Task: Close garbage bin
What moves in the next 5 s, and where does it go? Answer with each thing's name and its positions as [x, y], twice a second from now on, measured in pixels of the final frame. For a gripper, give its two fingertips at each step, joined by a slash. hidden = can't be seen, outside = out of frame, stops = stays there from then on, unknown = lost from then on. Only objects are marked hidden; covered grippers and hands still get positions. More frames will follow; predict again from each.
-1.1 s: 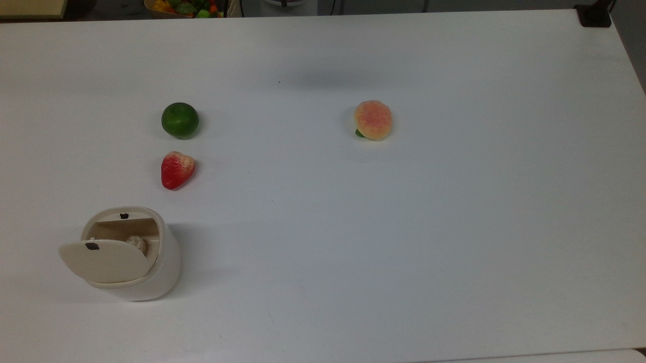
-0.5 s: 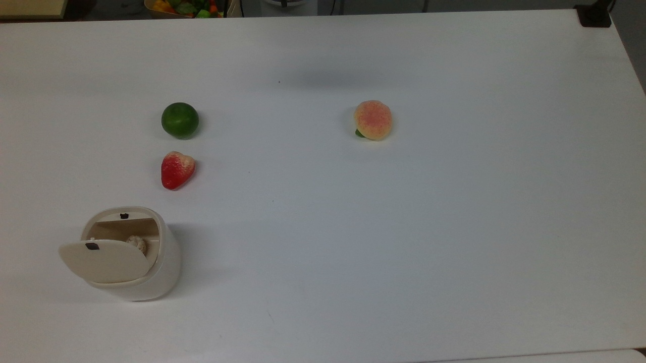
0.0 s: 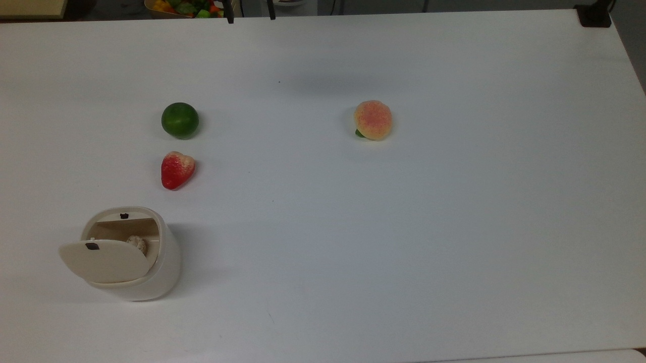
gripper: [232, 21]/[272, 17] [254, 26]/[254, 26] [228, 61]/[229, 61] [160, 132]/[161, 132] [96, 193]/[96, 193] [71, 234]/[71, 234] [83, 255]/[84, 255] [91, 257]/[92, 257] [107, 244]/[107, 244] [121, 237]/[121, 237] [131, 236]/[131, 237]

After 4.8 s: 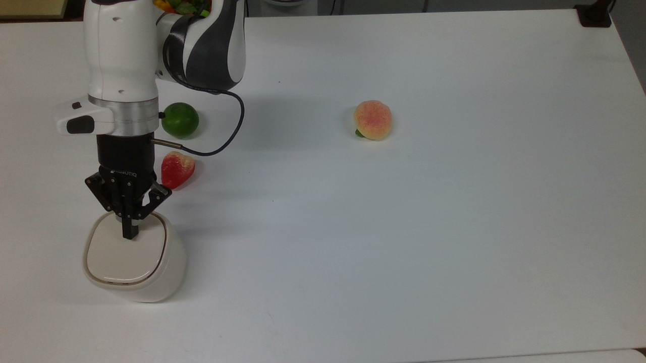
gripper: [129, 237]/[130, 237] [132, 236]/[132, 236] [132, 236]/[133, 236] [133, 222]/[133, 223] [138, 182]/[140, 182] [153, 67]/[199, 71] [197, 8]/[251, 10] outside outside [243, 18]/[300, 15] [242, 20]/[299, 17]

